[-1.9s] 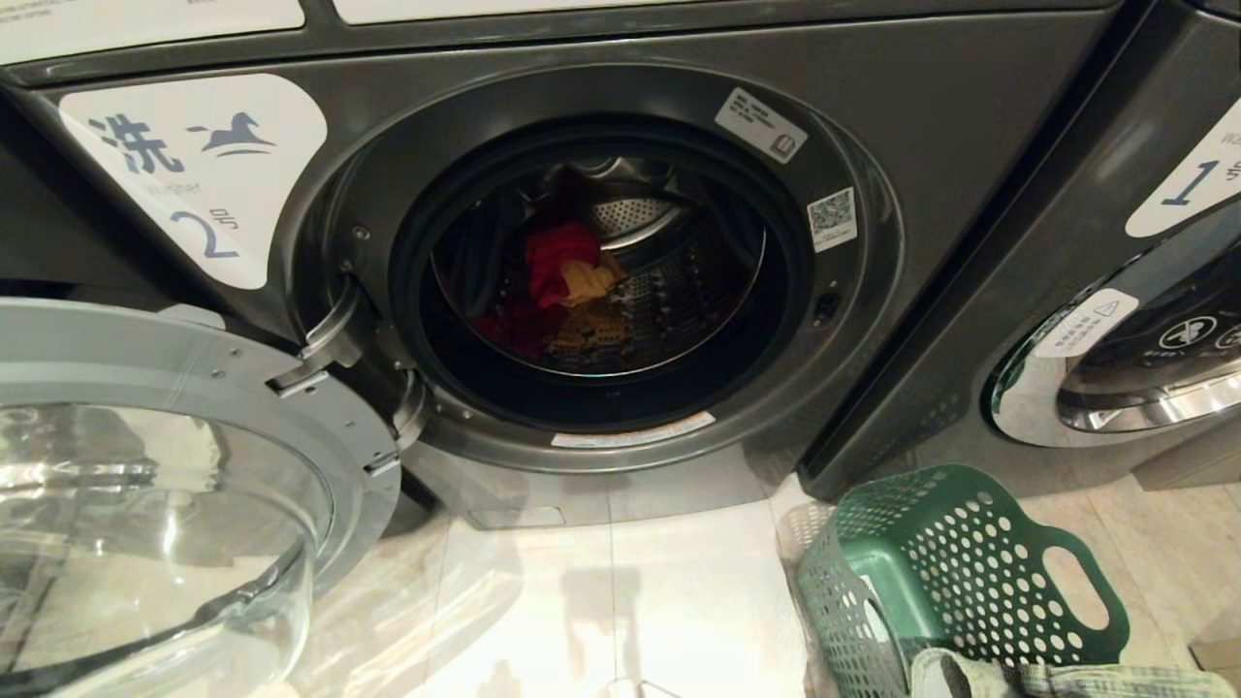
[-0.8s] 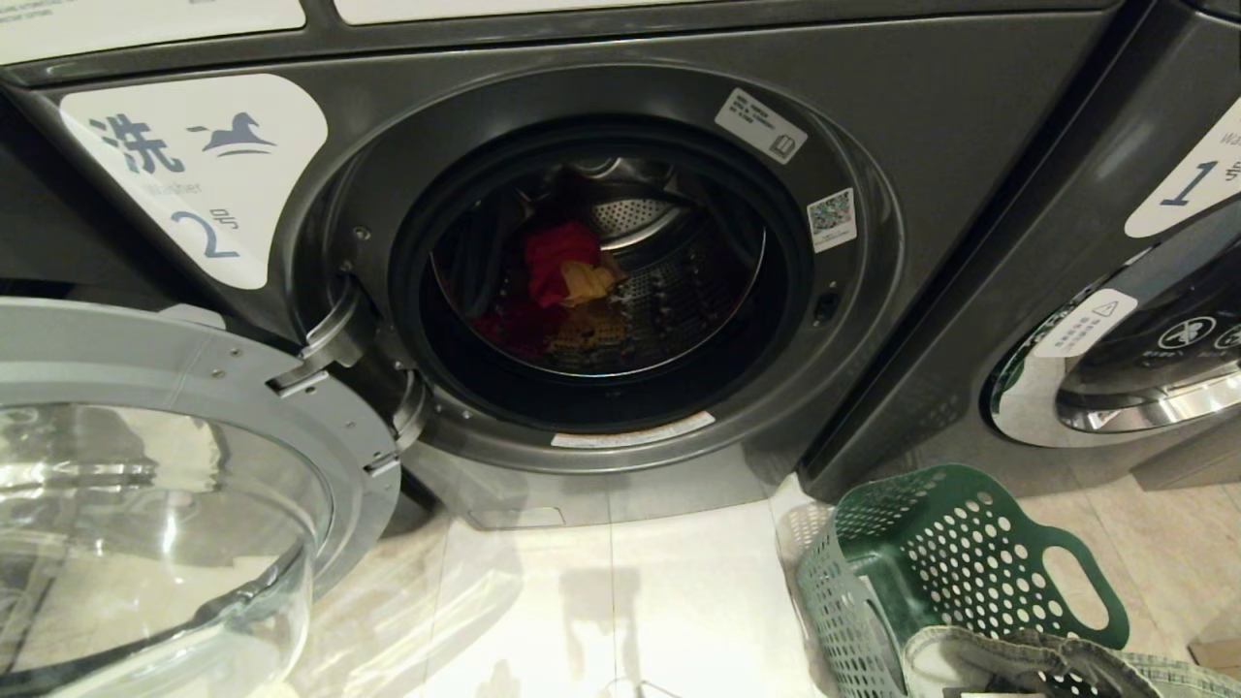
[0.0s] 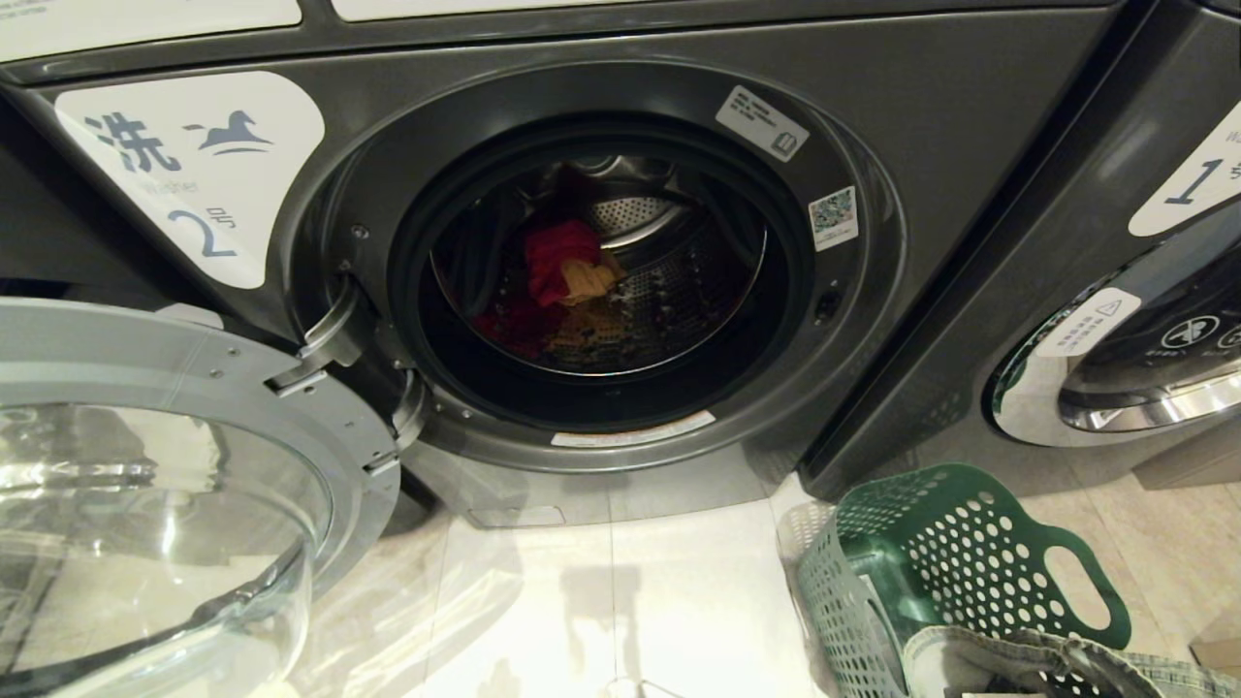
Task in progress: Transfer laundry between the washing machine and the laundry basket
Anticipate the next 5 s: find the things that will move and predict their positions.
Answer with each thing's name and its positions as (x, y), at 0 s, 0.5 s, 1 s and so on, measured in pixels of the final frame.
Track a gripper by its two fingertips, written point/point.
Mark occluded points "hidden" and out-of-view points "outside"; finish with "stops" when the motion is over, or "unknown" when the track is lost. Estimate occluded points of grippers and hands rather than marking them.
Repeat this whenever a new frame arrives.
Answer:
robot's right gripper: outside outside outside outside outside outside outside outside outside (1151, 682)/(1157, 686) (1118, 611)/(1124, 614)

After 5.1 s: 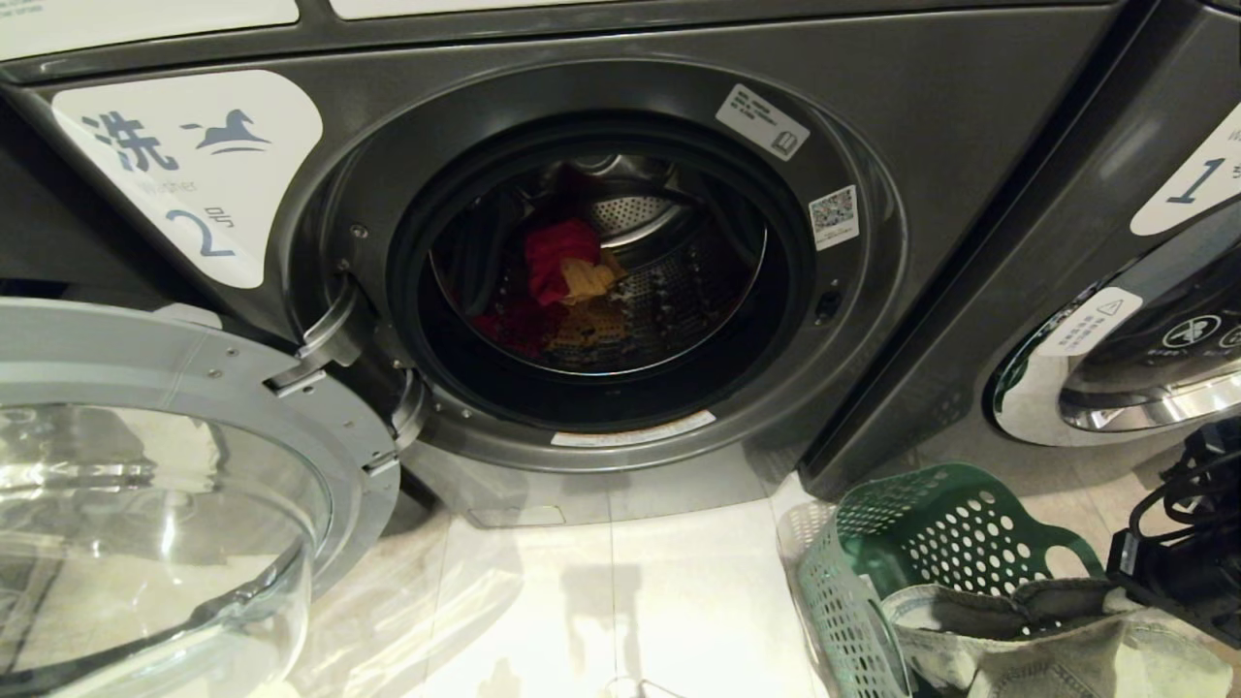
grey denim garment: (1059, 657) (1050, 638) (1025, 623) (948, 624) (915, 615) (911, 613) (911, 613) (911, 613) hidden hidden hidden
robot's right gripper: (1112, 605)/(1117, 608) (1077, 549)/(1082, 552) (1058, 524)/(1063, 527) (1027, 515)/(1072, 545) (1015, 537)/(1090, 585) (1029, 594)/(1084, 622) (997, 608)/(1001, 608) (1020, 661)/(1024, 660) (1019, 657)/(1023, 655) (1023, 664)/(1026, 662) (1029, 660)/(1033, 658)

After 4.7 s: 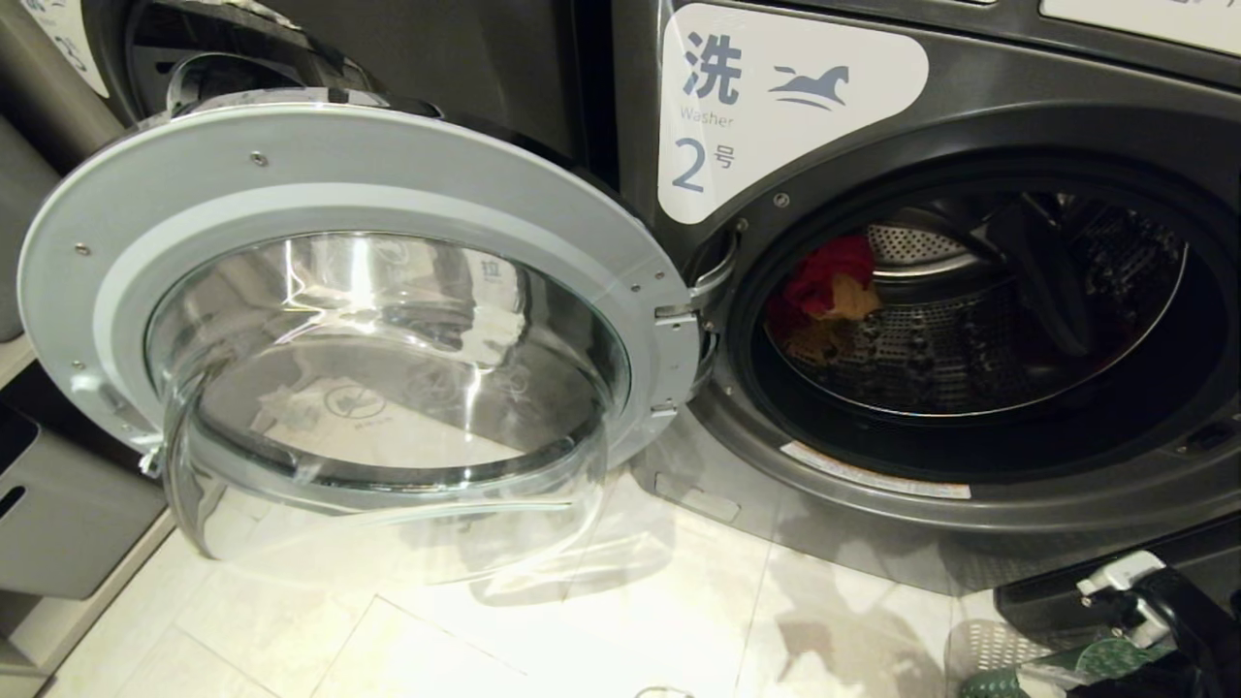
robot's right gripper: (1024, 668)/(1028, 667) (1028, 617)/(1032, 616) (985, 619)/(988, 616) (977, 624)/(980, 621) (976, 630)/(980, 627) (955, 609)/(958, 607) (914, 527)/(917, 526) (908, 483)/(912, 483) (884, 456)/(887, 456) (871, 457)/(875, 457) (839, 423)/(866, 425)

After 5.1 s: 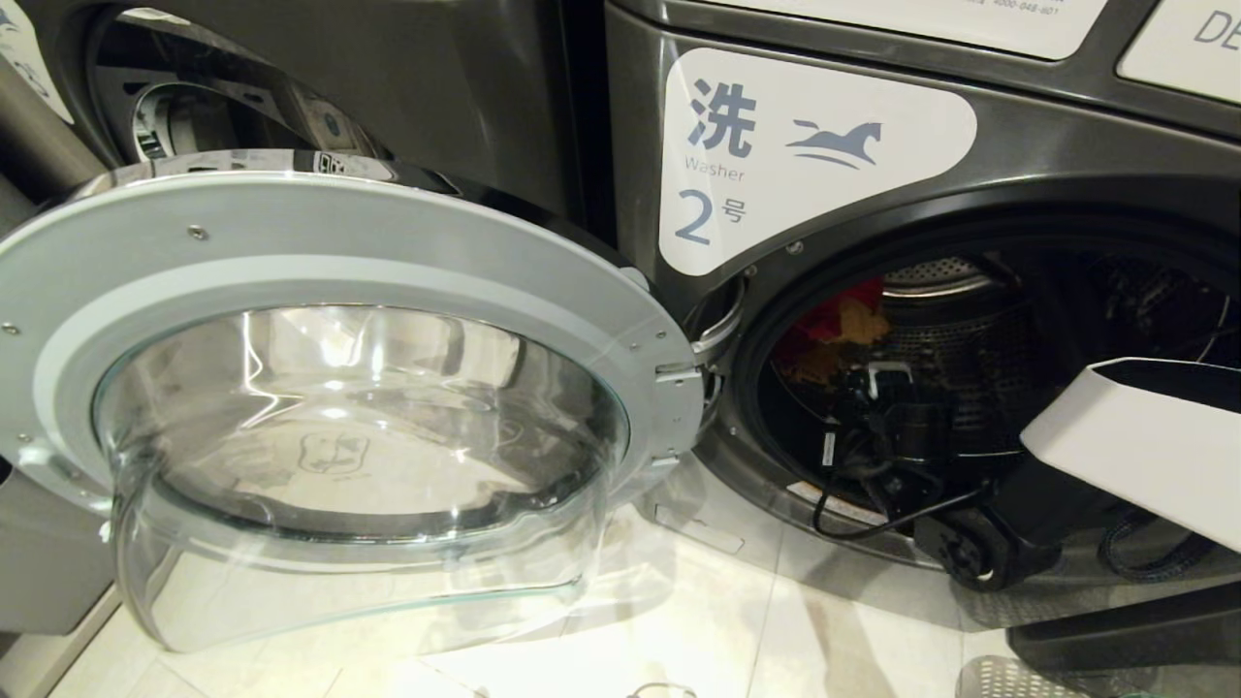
robot's right gripper: (835, 418)/(869, 420) (841, 387)/(903, 394) (815, 341)/(881, 352) (833, 339)/(898, 355) (840, 348)/(903, 370) (844, 345)/(908, 367) (839, 346)/(903, 367) (838, 339)/(904, 360) (834, 340)/(902, 359) (839, 340)/(908, 358) (841, 341)/(913, 356)

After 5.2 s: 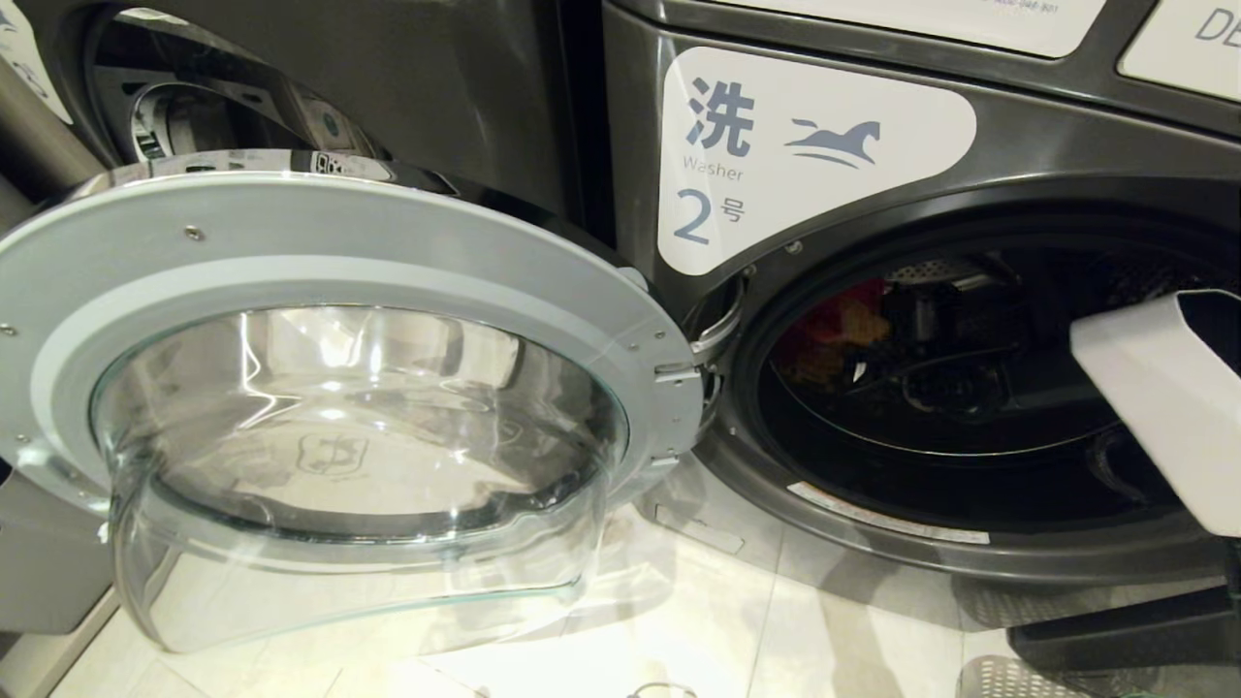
robot's right gripper: (847, 357)/(923, 372) (892, 420)/(989, 433) (946, 518)/(1057, 516) (996, 624)/(1108, 577) (1003, 640)/(1110, 581) (1022, 658)/(1129, 594) (1043, 692)/(1152, 622) outside/(1162, 647) outside/(1166, 647) outside/(1178, 647) (1061, 656)/(1187, 607)

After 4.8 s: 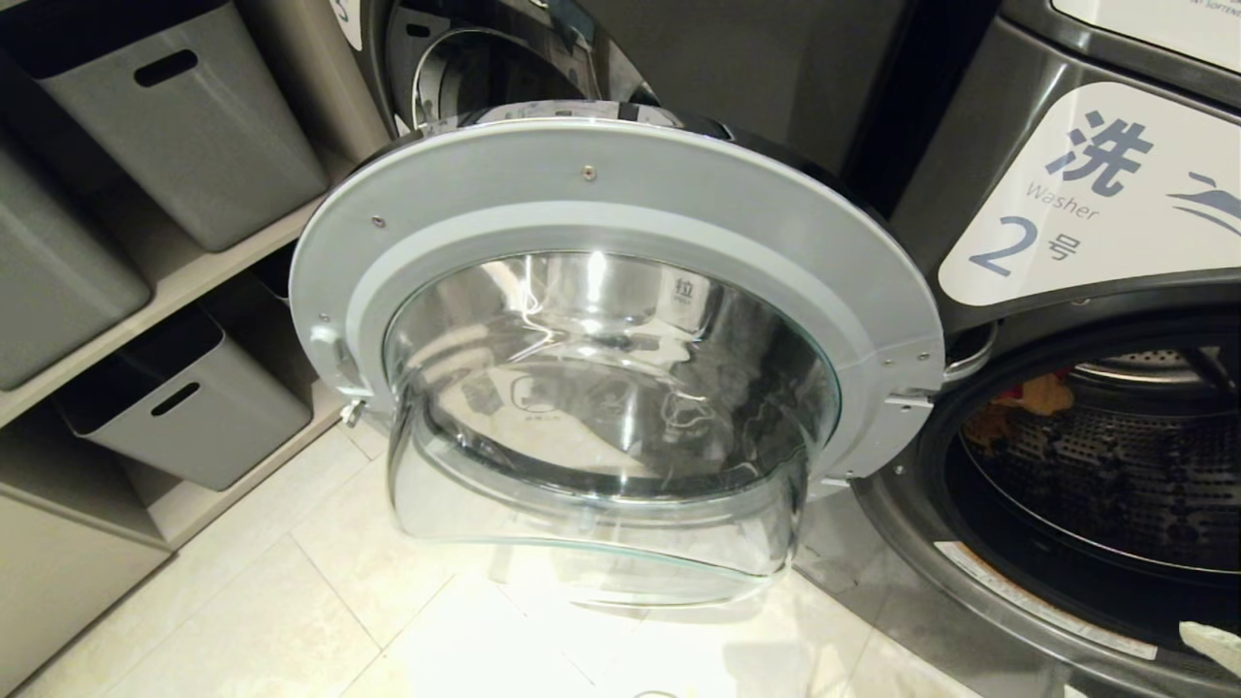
robot's right gripper: (1069, 683)/(1193, 627) (1048, 632)/(1173, 587) (1041, 641)/(1163, 596) (1050, 648)/(1174, 603) (1057, 653)/(1183, 609) (1090, 671)/(1230, 634) (1068, 647)/(1211, 641) (1054, 560)/(1189, 601) (1068, 552)/(1199, 593) (1066, 572)/(1198, 601) (1054, 596)/(1184, 612)

